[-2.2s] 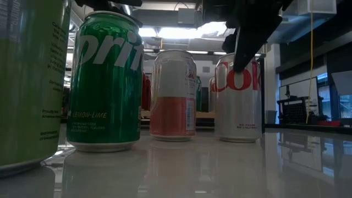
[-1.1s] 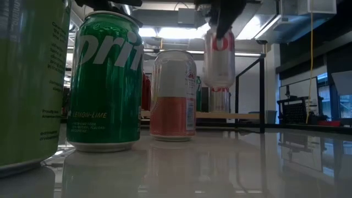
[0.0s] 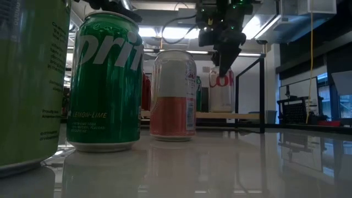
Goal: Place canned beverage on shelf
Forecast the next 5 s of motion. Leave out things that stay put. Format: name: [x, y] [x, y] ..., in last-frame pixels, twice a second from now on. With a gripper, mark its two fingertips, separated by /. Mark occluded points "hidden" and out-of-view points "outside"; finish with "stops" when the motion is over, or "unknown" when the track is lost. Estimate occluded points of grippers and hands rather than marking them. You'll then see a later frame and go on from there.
left gripper: [131, 12]/[142, 20] [131, 12]/[142, 20] [131, 12]/[142, 20] [131, 12]/[142, 20] [131, 12]/[142, 20] [131, 12]/[142, 20] [126, 10]/[138, 20] [110, 7]/[124, 21] outside [154, 12]/[137, 20] [121, 2]/[128, 17]
right gripper: [221, 77]/[218, 79] [221, 78]/[218, 79] [221, 78]/[218, 79] [221, 79]/[218, 79] [223, 81]/[217, 81] [223, 82]/[217, 81] [216, 72]/[212, 70] [202, 55]/[204, 53] [192, 35]/[197, 32] [184, 12]/[191, 10] outside

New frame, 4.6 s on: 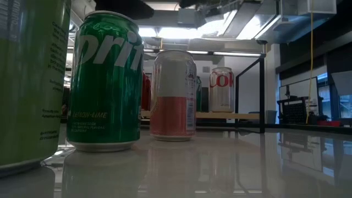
green Sprite can: [105, 82] [105, 82] [105, 82] [106, 82] [107, 83] [106, 82] [105, 72] [114, 46] [128, 57] [138, 76] [135, 89]
left gripper: [154, 12]/[137, 20] [113, 0]/[125, 16] [81, 10]/[109, 30] [89, 33]/[109, 47] [103, 45]/[115, 54] [102, 44]/[114, 53] [101, 33]/[112, 44] [111, 10]/[113, 23] [131, 32]/[118, 42] [144, 57]/[129, 63] [142, 72]/[128, 76]

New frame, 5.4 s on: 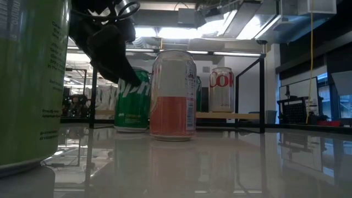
left gripper: [140, 85]/[127, 86] [140, 84]/[127, 86] [141, 84]/[127, 86] [132, 59]/[113, 64] [121, 28]/[95, 36] [115, 14]/[86, 24] [113, 11]/[82, 23] stops
right gripper: outside outside outside outside outside outside [130, 64]/[121, 52] [128, 74]/[126, 68] [131, 76]/[132, 78] [132, 81]/[136, 84] [131, 89]/[137, 87]

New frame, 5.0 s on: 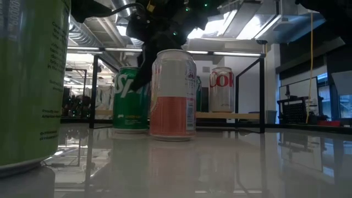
green Sprite can: [131, 100] [139, 79] [160, 67] [182, 55] [192, 59] [190, 75] [191, 83] [191, 87] [192, 89] stops
right gripper: [131, 90]/[136, 88] [140, 66]/[146, 68] [161, 54]/[166, 57] [182, 42]/[188, 46] [191, 48]/[196, 51] [195, 65]/[193, 66] [197, 72]/[194, 73] [196, 77]/[193, 77] [195, 81]/[193, 80] stops

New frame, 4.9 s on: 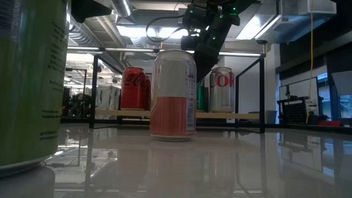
right gripper: [195, 83]/[193, 81] [195, 83]/[193, 81] [195, 83]/[193, 81] [196, 83]/[192, 79] [196, 70]/[194, 65] [196, 57]/[195, 52] outside outside [158, 12]/[182, 33] [150, 36]/[185, 54] [148, 48]/[187, 61]

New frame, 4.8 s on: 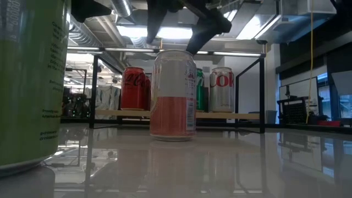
pink and white Spindrift can: [173, 95] [173, 95] [173, 95] [174, 95] [175, 96] [174, 95] [172, 90] [171, 78] [169, 65] [171, 65] [174, 73]
left gripper: [112, 12]/[81, 23] [112, 12]/[81, 23] [112, 12]/[81, 23] [112, 12]/[81, 23] [112, 12]/[81, 23] [112, 12]/[81, 23] [111, 11]/[80, 22] [106, 8]/[77, 21] [102, 6]/[74, 19] stops
right gripper: [149, 44]/[186, 58] [146, 54]/[189, 66] [149, 64]/[192, 73] [152, 74]/[195, 82] [155, 81]/[194, 87] [156, 81]/[190, 86] [157, 75]/[186, 80] [162, 64]/[180, 69] [166, 53]/[174, 58] [171, 54]/[172, 58] [175, 64]/[172, 65]

